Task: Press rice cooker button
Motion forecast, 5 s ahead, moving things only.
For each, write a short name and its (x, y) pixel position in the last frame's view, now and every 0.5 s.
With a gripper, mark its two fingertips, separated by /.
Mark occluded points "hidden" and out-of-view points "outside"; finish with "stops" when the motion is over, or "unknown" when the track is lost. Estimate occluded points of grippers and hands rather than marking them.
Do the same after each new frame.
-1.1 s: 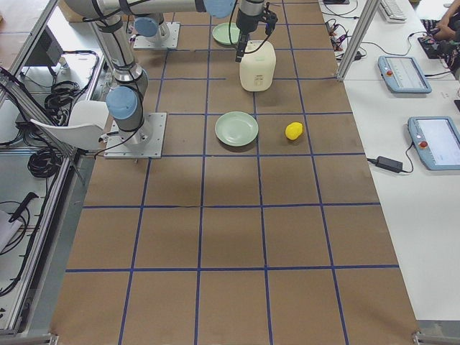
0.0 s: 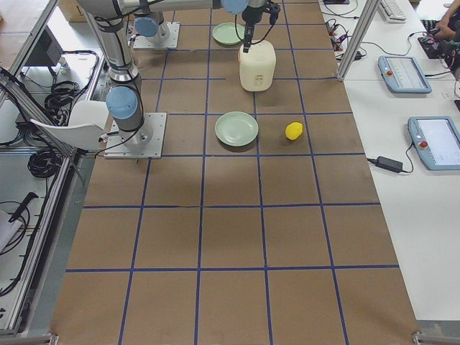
black robot gripper: (245, 52)/(247, 52) (251, 52)/(252, 52) (257, 53)/(258, 52) (259, 56)/(261, 55) stops

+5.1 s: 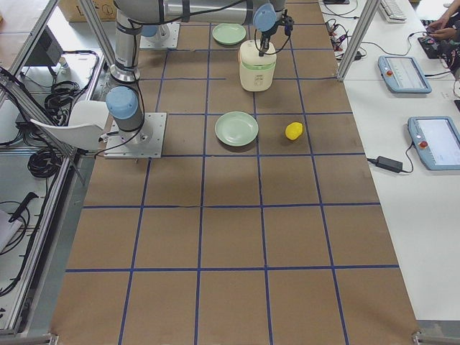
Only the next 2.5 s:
cream rice cooker lid: (257, 51) (258, 31) stops
black robot gripper: (261, 56)/(262, 55) (263, 44)/(264, 44) (253, 55)/(254, 54) (245, 63)/(246, 62) (244, 64)/(246, 63) (249, 63)/(251, 63)

